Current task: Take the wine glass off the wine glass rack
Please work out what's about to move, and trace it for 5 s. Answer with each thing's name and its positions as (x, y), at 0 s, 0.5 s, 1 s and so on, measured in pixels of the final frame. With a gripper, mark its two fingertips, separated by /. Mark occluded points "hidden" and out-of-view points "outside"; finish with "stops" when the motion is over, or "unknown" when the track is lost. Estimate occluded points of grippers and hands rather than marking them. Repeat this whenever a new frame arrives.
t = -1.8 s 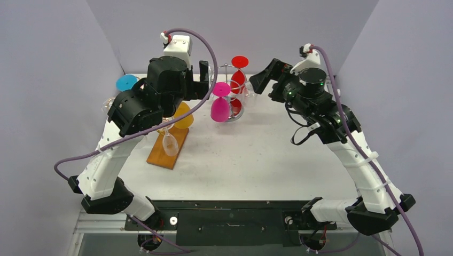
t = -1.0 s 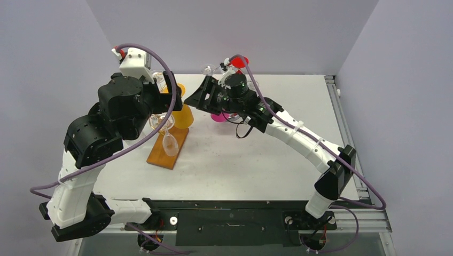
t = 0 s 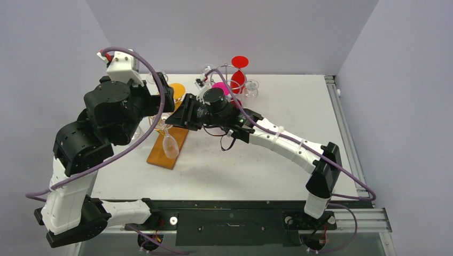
clear champagne flute: (168, 139) (169, 138) (170, 136) (171, 135) (167, 135) (165, 134) (164, 132) (166, 128) (173, 126) (179, 127) (194, 127)
robot's left gripper: (140, 90)/(171, 88) (139, 92)/(171, 90) (140, 92)/(172, 91) (141, 92)/(173, 91) (142, 92)/(173, 91) (141, 92)/(173, 91) (139, 92)/(171, 91) (139, 94)/(170, 93) (139, 94)/(171, 93) (144, 93)/(175, 92) (158, 92)/(188, 92)
robot's right gripper: (166, 121)/(172, 123) (167, 120)/(169, 121) (167, 121)/(168, 122) (167, 122)/(168, 123) (164, 125)/(165, 126) (157, 121)/(158, 122) (154, 120)/(155, 121) (159, 110)/(160, 111) (167, 107)/(169, 108) (175, 112)/(176, 113) (189, 119)/(190, 120)

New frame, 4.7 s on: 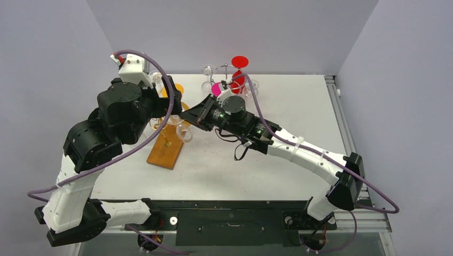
clear champagne flute: (182, 127) (211, 118) (260, 77) (273, 45) (273, 34) (274, 28) (275, 34) (272, 50) (267, 58) (261, 65) (258, 75)
robot's left gripper: (149, 93)/(179, 92) (174, 91)/(203, 93) (215, 74)/(239, 76) (235, 53)/(247, 51) (236, 41)/(241, 37) (238, 32)/(239, 29) (241, 27)/(241, 26) (242, 52)/(242, 53) (235, 62)/(233, 66) (239, 67)/(239, 68) (242, 76)/(242, 77)
robot's right gripper: (180, 114)/(181, 116) (212, 113)/(213, 114) (274, 74)/(274, 76) (302, 38)/(299, 39) (309, 27)/(306, 28) (313, 26)/(310, 27) (322, 34)/(319, 33) (313, 54)/(311, 54) (300, 59)/(297, 60) (298, 62)/(296, 63) (290, 77)/(289, 79)

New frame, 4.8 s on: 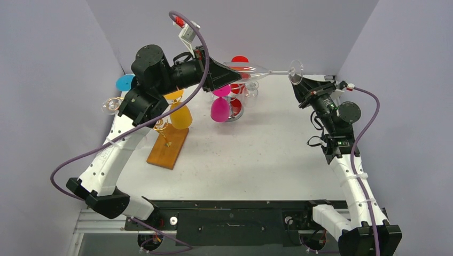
clear champagne flute: (258, 71) (257, 82) (265, 100) (276, 118) (273, 130) stops
robot's left gripper: (240, 74)/(241, 74) (244, 81)/(245, 82) (258, 99)/(259, 100) (272, 122)/(273, 123) (273, 133)/(274, 134) (271, 134)/(273, 135) (268, 130)/(275, 134) (269, 126)/(280, 132) (271, 124)/(284, 131) (274, 119)/(290, 127) (270, 106)/(288, 115)
robot's right gripper: (291, 74)/(290, 75) (293, 85)/(293, 87) (303, 98)/(304, 99) (329, 89)/(333, 95) (324, 96)/(331, 107) stops

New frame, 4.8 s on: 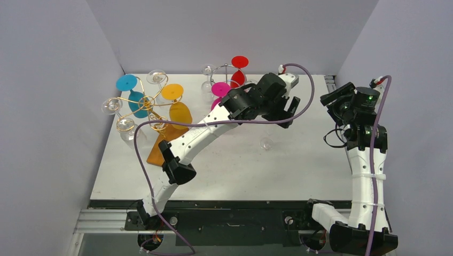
robot's left gripper: (274, 113)/(291, 121) (232, 92)/(255, 99) (150, 108)/(175, 105) (110, 132)/(136, 122) (100, 134)/(130, 123) (110, 135)/(133, 123) (118, 134)/(135, 122) (116, 136)/(129, 125) (116, 134)/(128, 123) (115, 133)/(125, 122) (117, 129)/(123, 121)
robot's right gripper: (323, 97)/(332, 109) (304, 93)/(315, 104) (272, 89)/(286, 97) (232, 97)/(246, 101) (188, 95)/(201, 99) (186, 99)/(199, 103) (195, 104)/(208, 107) (204, 107)/(216, 108) (210, 109)/(222, 111) (213, 110)/(225, 112) (213, 110)/(226, 112)

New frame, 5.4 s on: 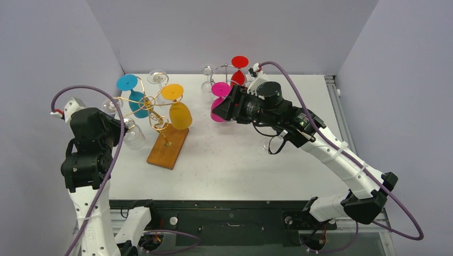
clear wide-bowl wine glass: (132, 134) (131, 135) (130, 136) (129, 136) (128, 136) (127, 136) (126, 136) (125, 136) (124, 136) (123, 134) (123, 132)
robot's left gripper: (118, 127)/(122, 122) (118, 126)/(121, 123) (119, 124)/(121, 122) (119, 125)/(120, 123) (119, 126)/(120, 124) (117, 127)/(118, 125) (117, 128)/(117, 126) (115, 127)/(116, 126) (113, 127)/(114, 126) (113, 125)/(113, 124) (112, 122)/(113, 120)

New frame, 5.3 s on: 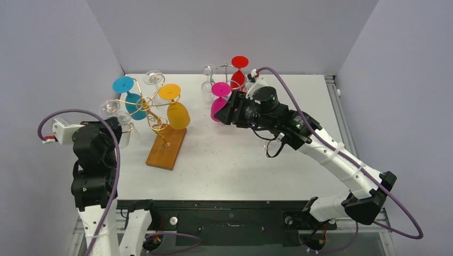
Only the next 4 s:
clear wide-bowl wine glass: (122, 130) (126, 127) (129, 126) (132, 125) (135, 125) (137, 125) (140, 124) stops
robot's left gripper: (113, 118)/(114, 117) (119, 114)/(119, 113) (122, 113)/(122, 112) (125, 113)/(125, 112) (127, 113)/(127, 112) (129, 112)/(130, 111) (132, 110)/(133, 109) stops
robot's right gripper: (215, 115)/(227, 117) (216, 115)/(228, 116) (184, 106)/(199, 106) (151, 111)/(164, 112) (142, 107)/(153, 109) (143, 107)/(154, 108) (146, 108)/(155, 109) (148, 110)/(157, 111) (152, 107)/(160, 107)

